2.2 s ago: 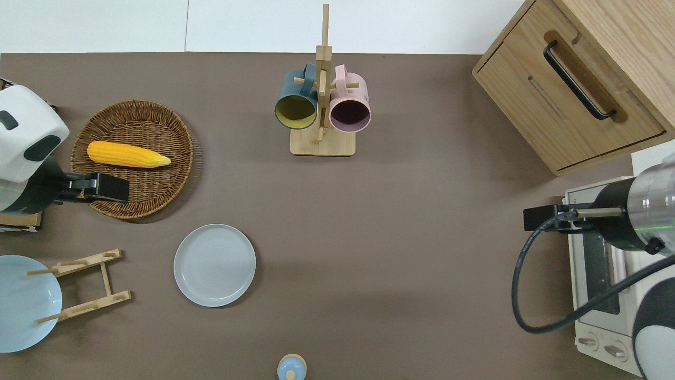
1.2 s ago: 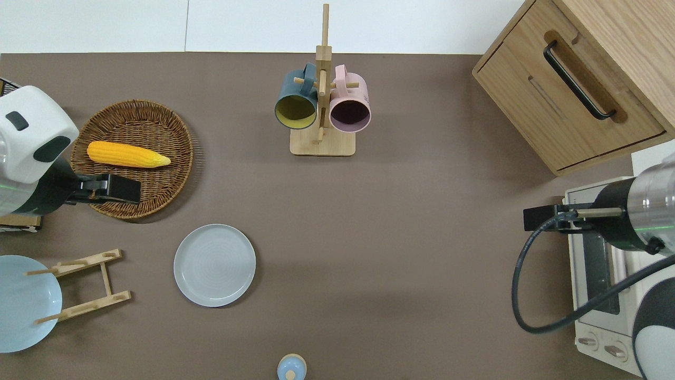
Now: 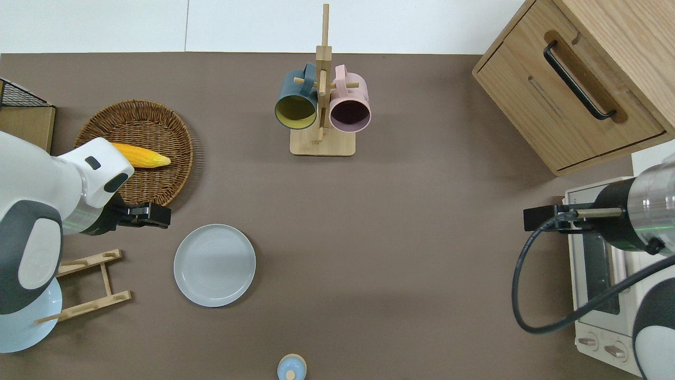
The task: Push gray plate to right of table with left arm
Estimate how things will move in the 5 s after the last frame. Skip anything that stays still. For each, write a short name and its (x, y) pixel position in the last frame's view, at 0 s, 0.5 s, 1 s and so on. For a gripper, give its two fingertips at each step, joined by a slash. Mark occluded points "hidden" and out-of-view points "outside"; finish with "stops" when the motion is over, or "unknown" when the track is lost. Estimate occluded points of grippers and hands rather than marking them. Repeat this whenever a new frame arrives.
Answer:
gray plate: (215, 265) (215, 265) (215, 265) (215, 265) (215, 265) (215, 265) (216, 267) (232, 268) (254, 270) (275, 272) (302, 274)
robot's left gripper: (165, 224)/(117, 226) (175, 243)/(132, 246) (181, 254)/(142, 258) (186, 260)/(148, 264) (194, 270)/(157, 274) (185, 275)/(169, 277) (180, 275)/(178, 275) (197, 276)/(195, 276) (217, 278)/(216, 278) (240, 282)/(239, 282) (272, 285)/(271, 286)

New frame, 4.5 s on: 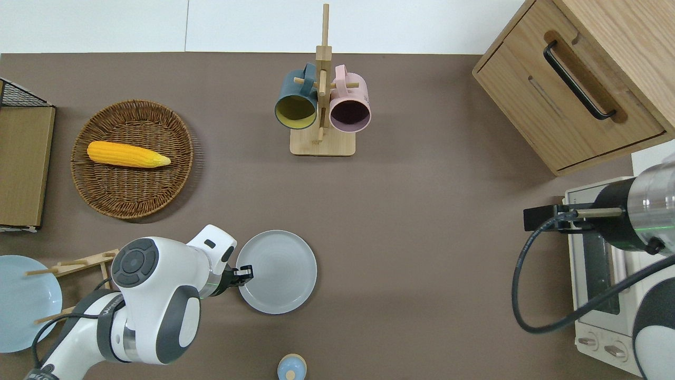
gray plate: (276, 272) (303, 274) (331, 276) (363, 277) (388, 272) (395, 270) stops
robot's left gripper: (242, 282)/(240, 282) (274, 286)/(273, 286) (295, 289)/(294, 290) (330, 292)/(328, 292) (354, 287)/(354, 287) (361, 284)/(359, 285) (372, 283)/(362, 287) (385, 279)/(353, 294) (350, 268)/(316, 285) (285, 245)/(245, 261) (225, 229)/(179, 245)

